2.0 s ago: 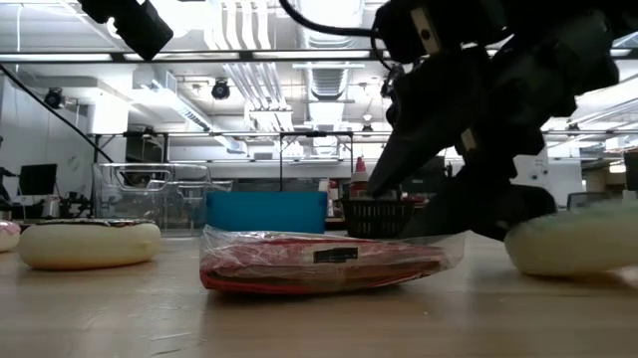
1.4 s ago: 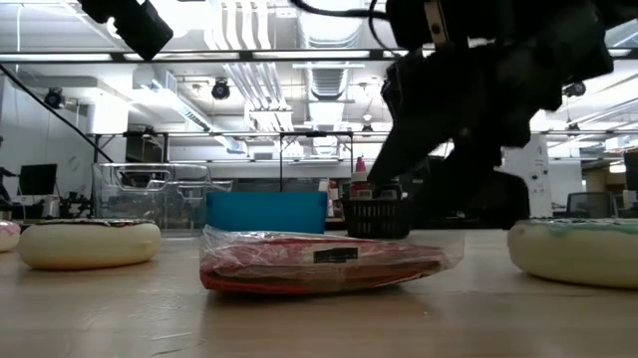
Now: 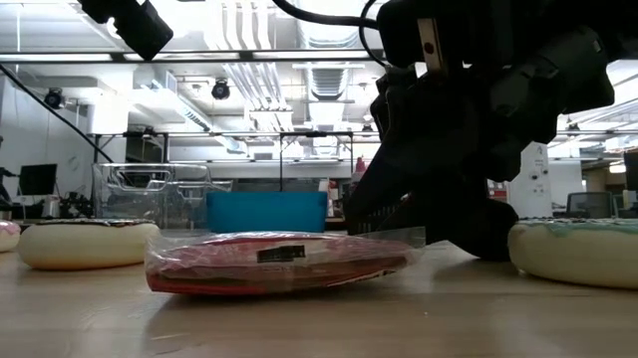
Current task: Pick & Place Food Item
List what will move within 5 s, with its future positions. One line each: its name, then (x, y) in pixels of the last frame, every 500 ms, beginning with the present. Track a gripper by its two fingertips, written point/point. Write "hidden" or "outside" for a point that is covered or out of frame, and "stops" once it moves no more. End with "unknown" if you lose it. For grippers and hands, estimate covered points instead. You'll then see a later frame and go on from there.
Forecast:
robot's left gripper: (164, 41)/(150, 26) (164, 41)/(150, 26) (164, 41)/(150, 26) (165, 40)/(151, 26) (181, 75)/(175, 57) (187, 42)/(178, 11) (191, 128)/(187, 101) (192, 158)/(186, 127) (212, 195)/(209, 170) stops
robot's right gripper: (349, 241)/(366, 270) (368, 267)/(385, 291) (375, 258)/(388, 285) (372, 255)/(385, 281) (371, 255)/(384, 280) (367, 254)/(378, 278) (355, 248)/(368, 271) (353, 247)/(366, 270) (350, 239)/(362, 263) (351, 204)/(360, 228) (351, 211)/(355, 227)

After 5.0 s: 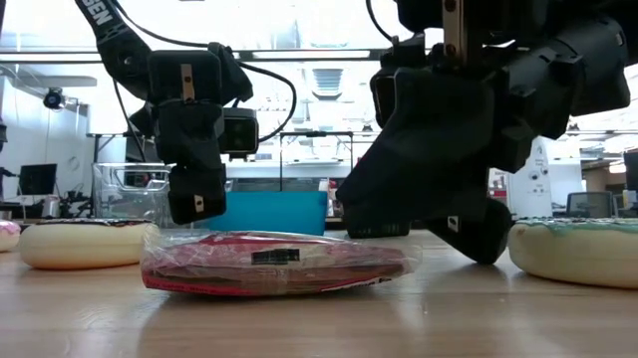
red plastic-wrapped food packet: (277, 264) (291, 261) (295, 259) (290, 258) (286, 258) (285, 258) (284, 258) (283, 257) (283, 256) (283, 256) (293, 227)
robot's left gripper: (215, 196)/(213, 170) (215, 197)/(213, 171) (207, 198)/(204, 171) (208, 203)/(210, 177) (198, 221)/(200, 197) (193, 242)/(197, 219) (188, 249)/(193, 224) (191, 235)/(192, 219) (197, 222)/(197, 222) stops
robot's right gripper: (351, 211)/(355, 227) (383, 279)/(384, 280) (385, 284)/(385, 284) (374, 279)/(374, 279) (368, 276)/(368, 276) (366, 275)/(366, 275) (365, 275)/(365, 275) (364, 274)/(364, 274) (364, 274)/(364, 274) (361, 272)/(361, 272) (343, 241)/(343, 241)

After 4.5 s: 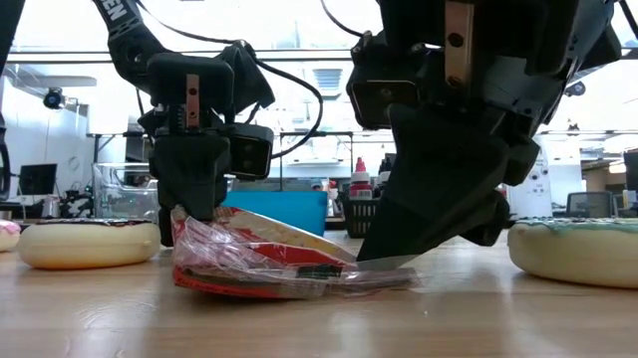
red plastic-wrapped food packet: (283, 256) (293, 227) (303, 199) (313, 170) (298, 145) (284, 120) (277, 120) (275, 136) (275, 155) (268, 179) (268, 194)
robot's left gripper: (200, 222)/(200, 222) (201, 222)/(201, 222) (220, 216)/(220, 216) (234, 144)/(234, 144) (232, 95)/(232, 95) (232, 84)/(232, 84) (243, 104)/(243, 104) (249, 115)/(249, 115) (253, 125)/(253, 125) (249, 147)/(249, 147) (247, 166)/(247, 166)
robot's right gripper: (361, 272)/(361, 272) (343, 241)/(343, 241) (388, 174)/(388, 174) (436, 175)/(436, 175) (474, 198)/(474, 198) stops

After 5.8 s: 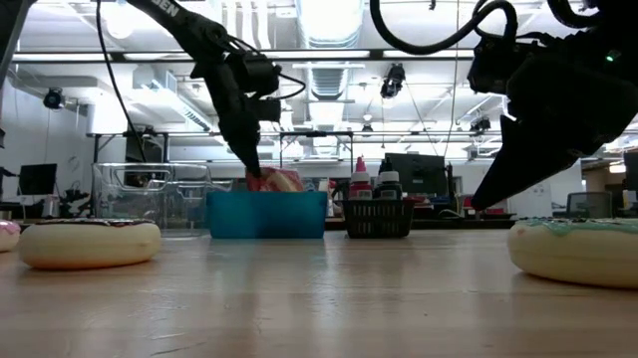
robot's left gripper: (258, 174)/(258, 173) (257, 172)/(257, 172) (257, 172)/(257, 172) (258, 148)/(260, 146) (240, 93)/(243, 85) (213, 32)/(210, 15) (192, 56)/(182, 38) (186, 69)/(179, 52) stops
robot's right gripper: (474, 207)/(474, 207) (473, 207)/(473, 207) (473, 207)/(473, 207) (446, 142)/(446, 142) (444, 97)/(444, 97) (432, 62)/(432, 62) outside (481, 11)/(481, 11) (501, 42)/(501, 42) (497, 27)/(497, 27) (495, 25)/(487, 39)

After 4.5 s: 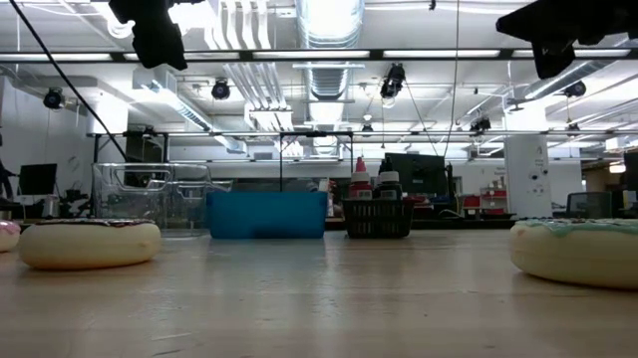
robot's right gripper: (497, 27)/(497, 27) (495, 25)/(487, 39) (505, 4)/(489, 42) outside/(475, 17) (510, 36)/(518, 67) (569, 114)/(585, 123) (584, 140)/(607, 149) (596, 183)/(628, 189) (633, 234)/outside outside (616, 231)/outside

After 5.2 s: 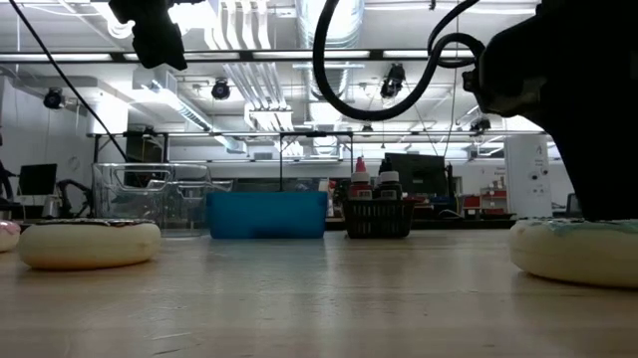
green-frosted donut: (592, 253) (592, 252) (593, 252) (591, 239) (585, 203) (445, 118) (341, 97) (271, 91) (250, 113) (231, 133) (207, 131)
robot's right gripper: (611, 235)/outside (609, 242)/outside (627, 247)/outside (636, 249)/outside (620, 213)/(629, 214) (454, 120)/(458, 121) (355, 96)/(359, 94) (277, 91)/(281, 91) (275, 118)/(280, 119) (240, 133)/(246, 133) (218, 129)/(223, 129)

